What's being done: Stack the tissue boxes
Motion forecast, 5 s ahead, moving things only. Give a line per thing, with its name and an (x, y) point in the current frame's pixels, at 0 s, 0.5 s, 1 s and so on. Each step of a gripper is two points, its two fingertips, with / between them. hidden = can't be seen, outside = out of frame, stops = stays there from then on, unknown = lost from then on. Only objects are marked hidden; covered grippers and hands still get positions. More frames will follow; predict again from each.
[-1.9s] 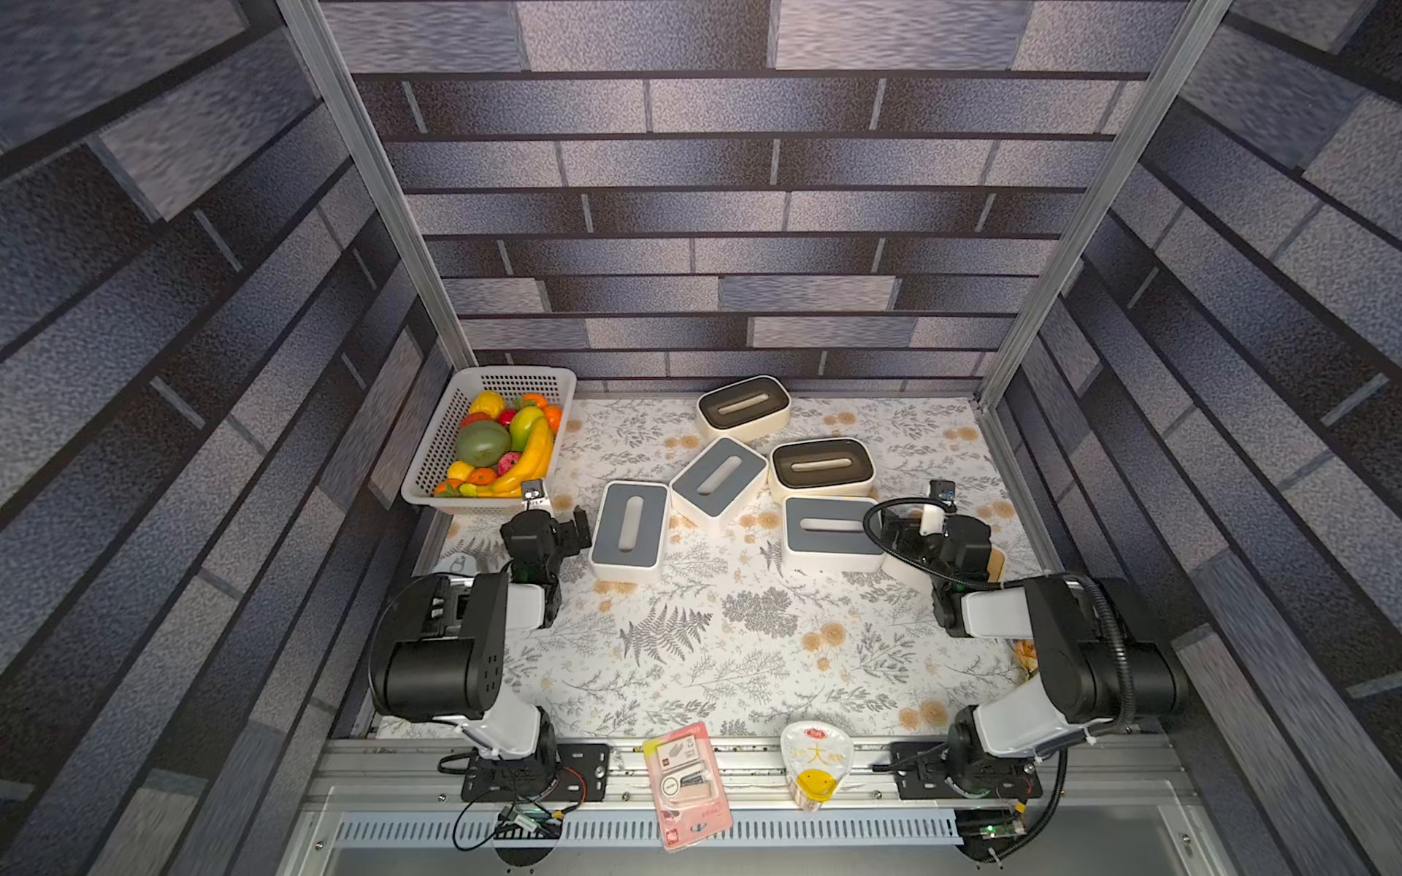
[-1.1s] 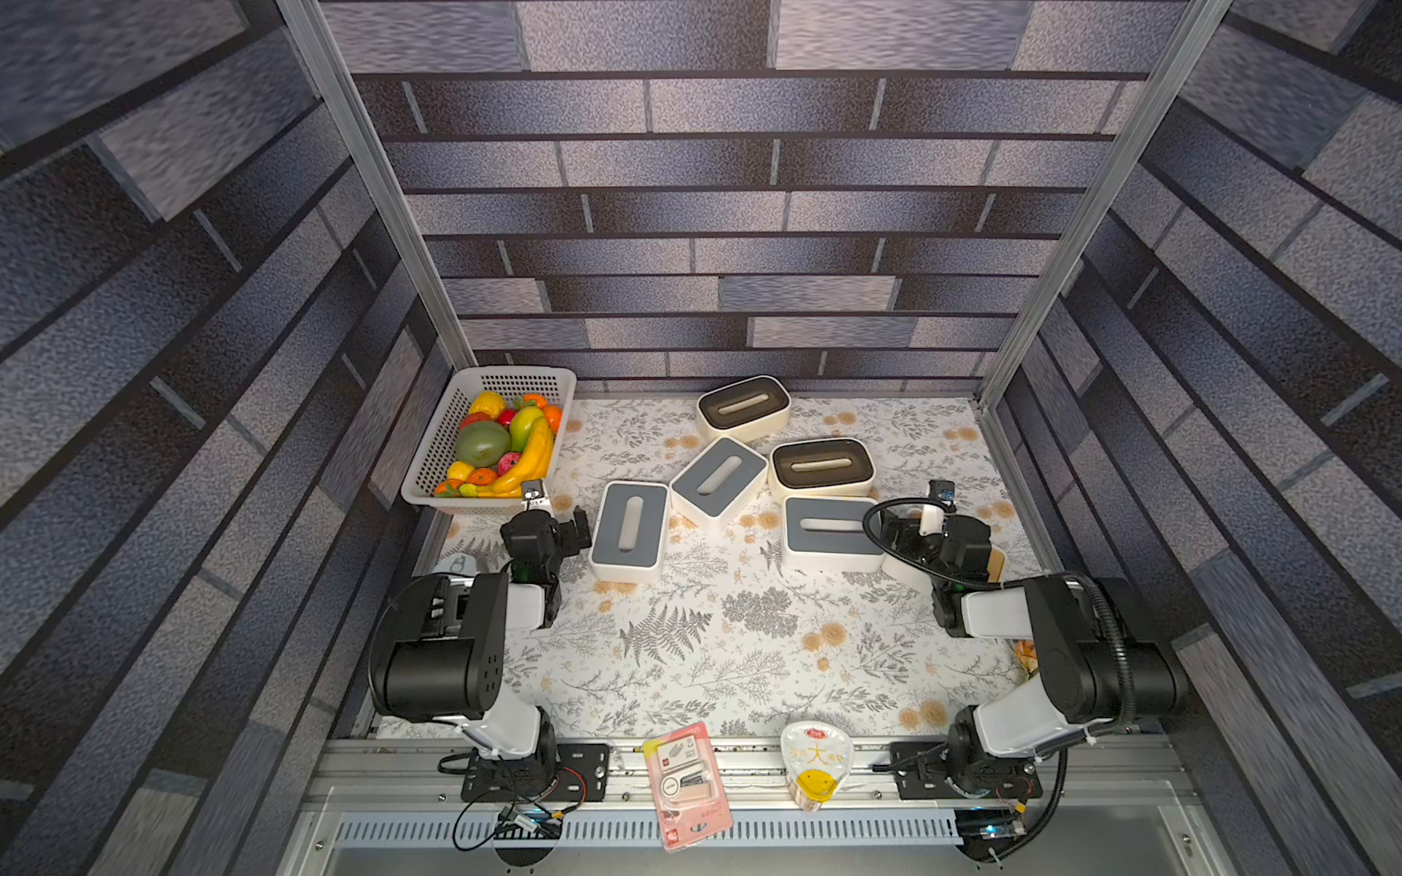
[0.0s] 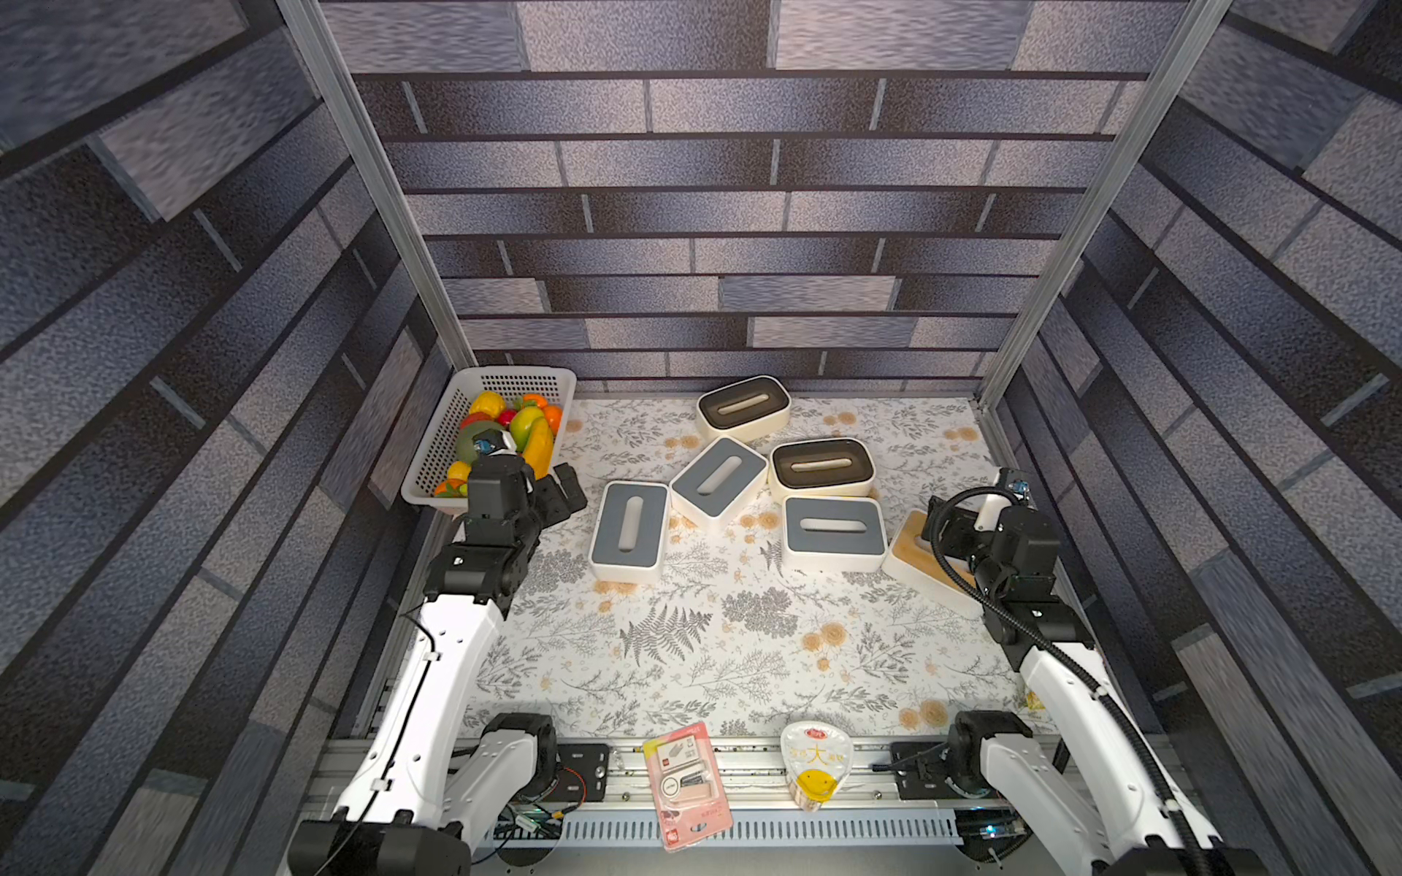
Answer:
robot's left gripper: (518, 496)/(573, 472) (625, 519)/(677, 507) (636, 518)/(689, 509) (618, 528)/(672, 525) (622, 512)/(676, 518) (625, 521)/(667, 522) (637, 521)/(675, 522) (640, 523)/(668, 524) (641, 523)/(666, 524) (629, 513)/(655, 512) (628, 521)/(655, 524)
robot's right gripper: (933, 498)/(991, 514) (898, 490)/(951, 500) (841, 500)/(892, 495) (753, 521)/(799, 510) (731, 531)/(774, 527) (726, 528)/(768, 525) (725, 532)/(767, 529) (726, 533)/(767, 530) (724, 537)/(766, 533) (724, 538)/(765, 535) (735, 542)/(775, 541)

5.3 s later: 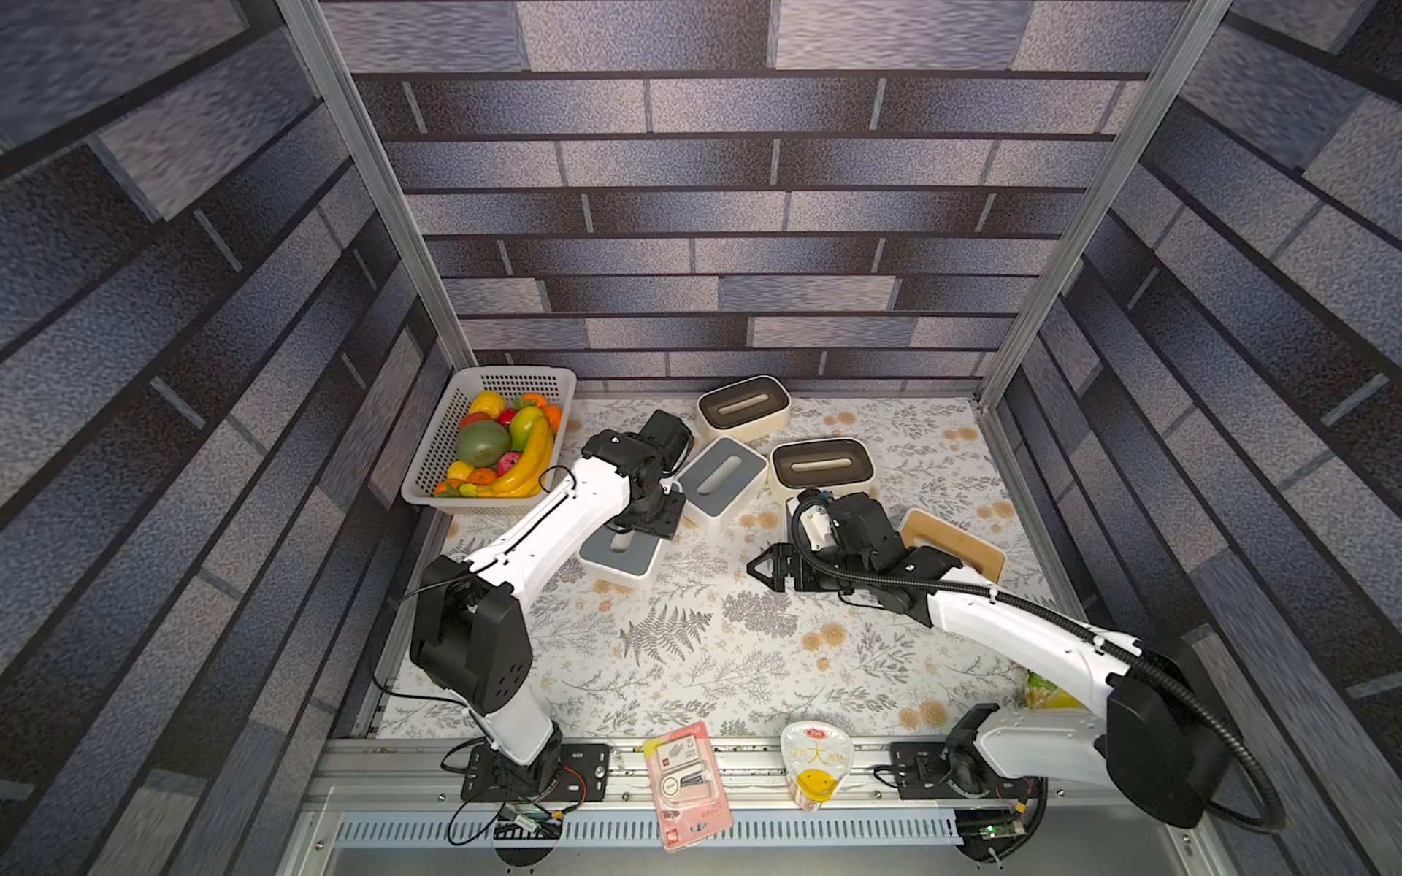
white tissue box with grey lid: (631, 534) (648, 550) (675, 582) (696, 596) (717, 607) (738, 618) (747, 622) (758, 629) (754, 636) stops
robot's left gripper: (641, 521)/(668, 528) (654, 527)/(678, 541) (679, 575)/(695, 602) (706, 586)/(716, 618) (732, 606)/(736, 640) (743, 617)/(747, 650) (750, 625)/(753, 658) (761, 631)/(764, 664) (757, 639)/(760, 672) stops
robot's right gripper: (749, 567)/(788, 568) (773, 577)/(809, 585) (805, 618)/(839, 626) (818, 638)/(849, 649) (824, 651)/(847, 659) (829, 659)/(848, 667) (831, 665)/(850, 672) (832, 673)/(851, 682) stops

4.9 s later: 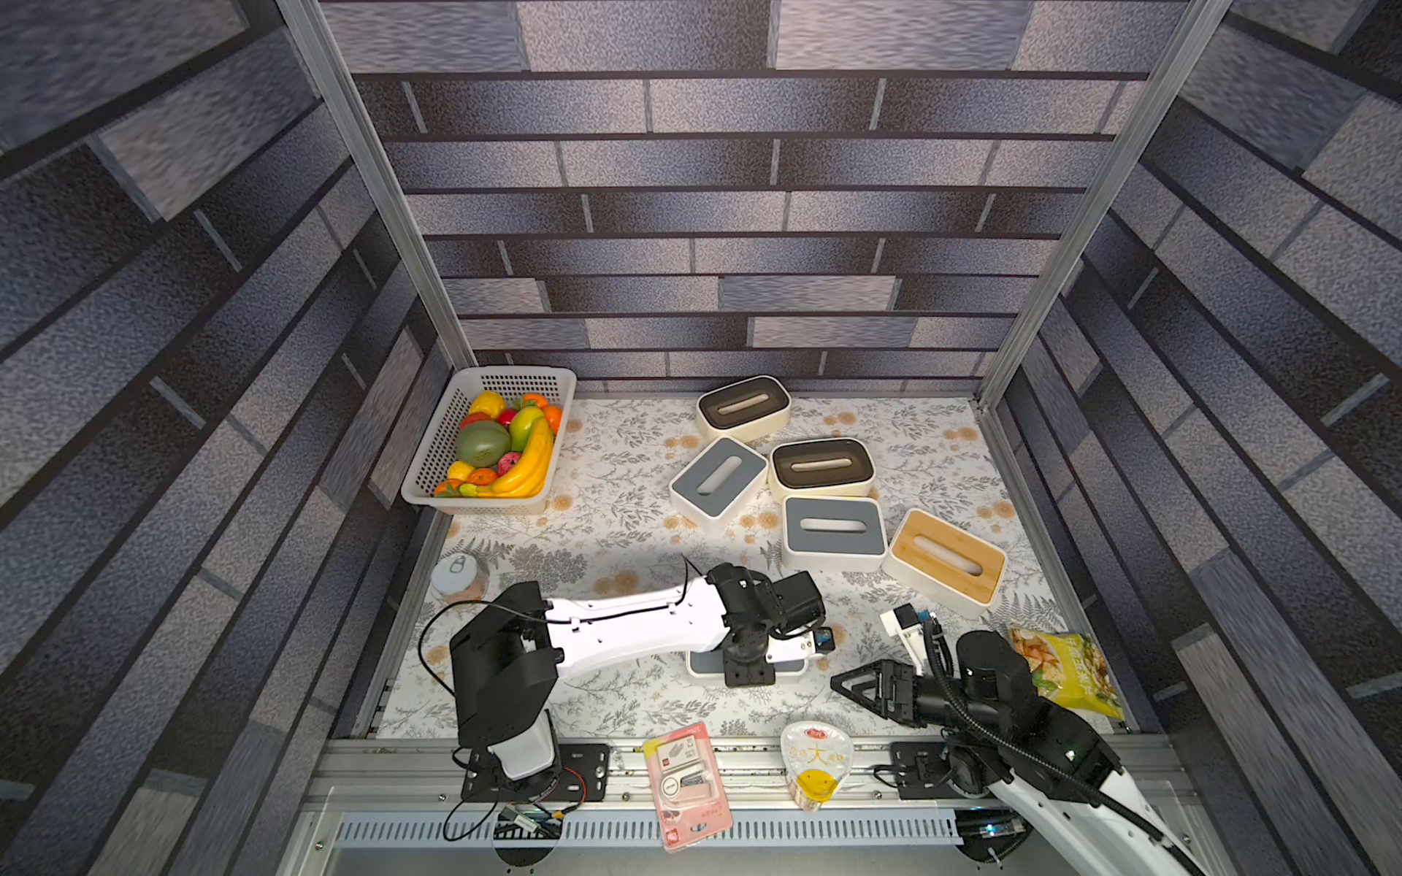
robot's left gripper: (750, 646)/(753, 678) (747, 649)/(750, 681) (745, 652)/(748, 684) (747, 653)/(749, 684) (747, 656)/(750, 687) (748, 659)/(750, 691) (747, 655)/(750, 694) (748, 650)/(750, 695) (748, 647)/(750, 694) (751, 638)/(754, 687) (728, 578)/(749, 639)

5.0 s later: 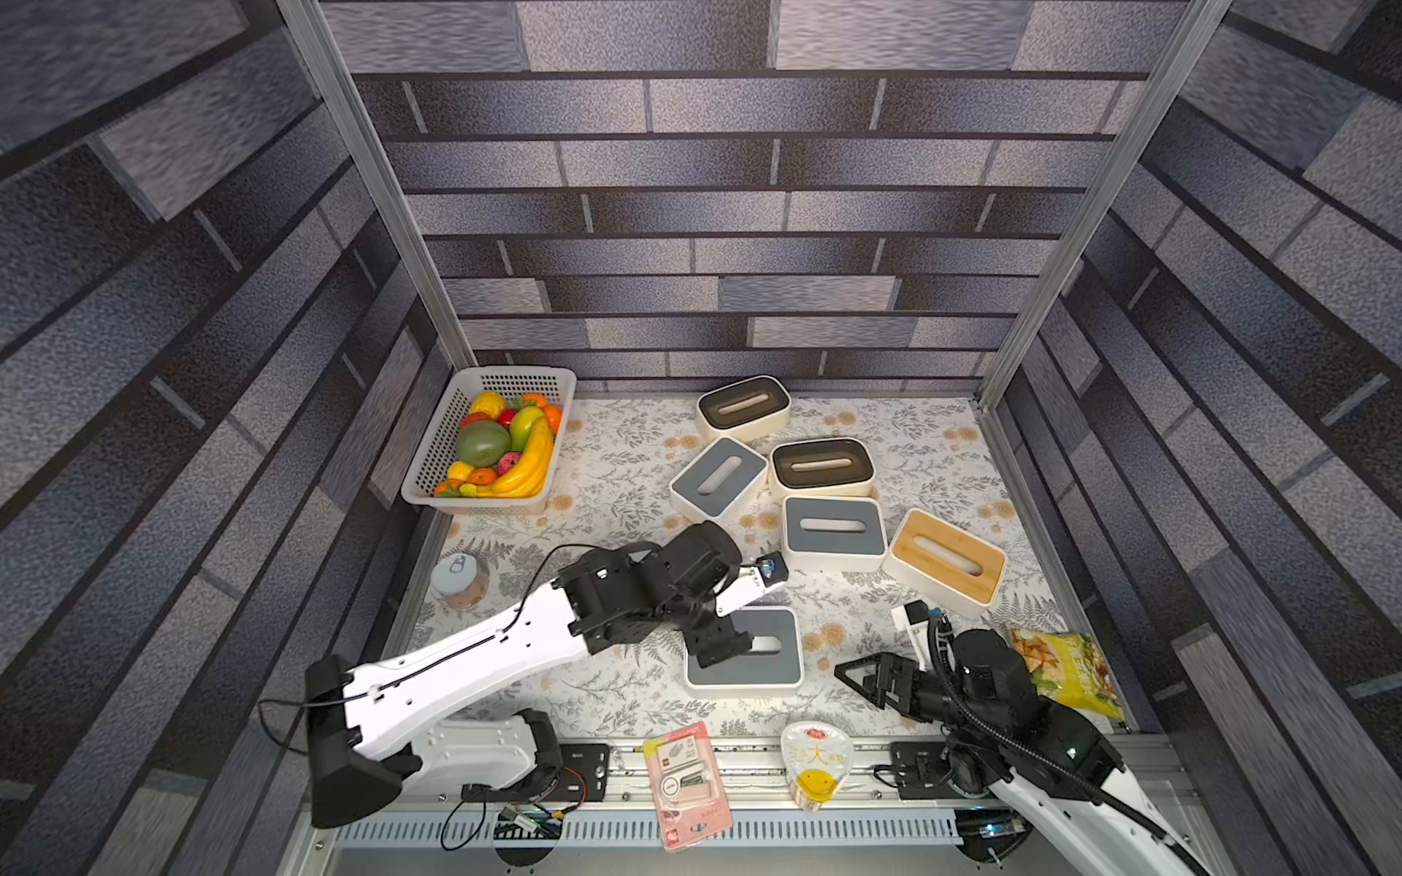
white tissue box with grey lid: (719, 482) (719, 482) (719, 482) (719, 482) (719, 482) (719, 482) (719, 482) (719, 482) (715, 486) (677, 508) (629, 533)
robot's left gripper: (728, 578)/(749, 639) (610, 535)/(667, 530) (655, 495)/(711, 505) (705, 483)/(742, 499) (714, 474)/(744, 490) (716, 478)/(743, 492) (717, 481)/(741, 494) (720, 486)/(740, 497) (718, 487)/(738, 498) (690, 500)/(712, 511) (622, 532)/(649, 540)
robot's right gripper: (836, 671)/(863, 683) (817, 616)/(856, 625) (811, 562)/(852, 575) (805, 533)/(842, 546) (797, 528)/(830, 539) (792, 530)/(823, 543) (790, 530)/(821, 542) (789, 529)/(819, 541) (790, 533)/(820, 546) (804, 558)/(833, 572) (817, 587)/(846, 603)

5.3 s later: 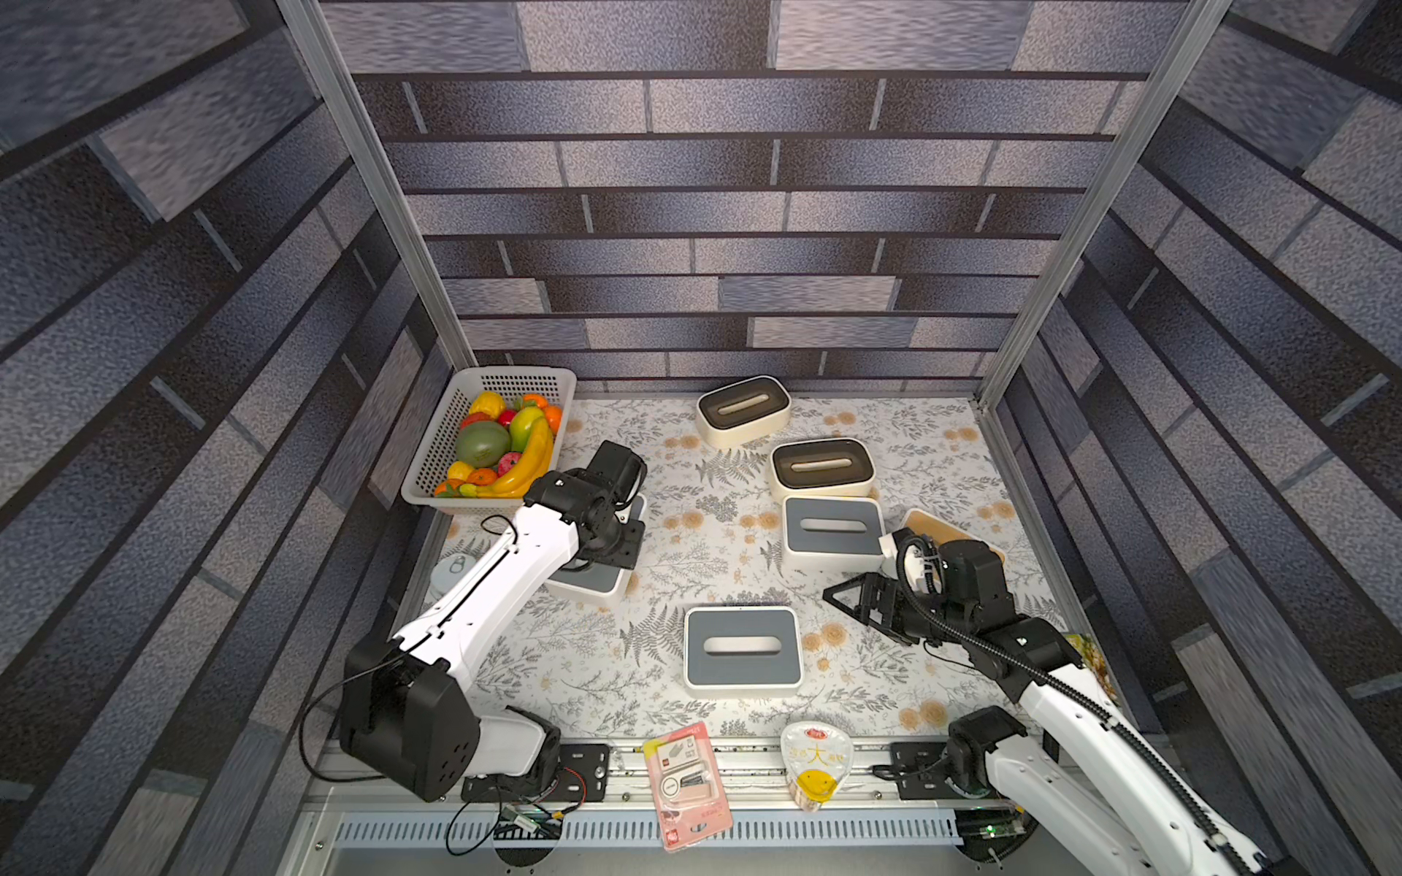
white tissue box with grey lid: (600, 547) (626, 563) (652, 579) (684, 596) (708, 608) (724, 618) (736, 626) (743, 629) stops
robot's left gripper: (604, 548)/(632, 554) (606, 575)/(635, 580) (642, 589)/(669, 602) (678, 592)/(697, 617) (702, 614)/(711, 645) (714, 622)/(721, 655) (728, 635)/(732, 669) (734, 638)/(737, 672) stops
robot's right gripper: (824, 595)/(853, 611) (832, 613)/(861, 630) (835, 634)/(865, 650) (836, 647)/(865, 661) (840, 658)/(868, 668) (845, 669)/(872, 678) stops

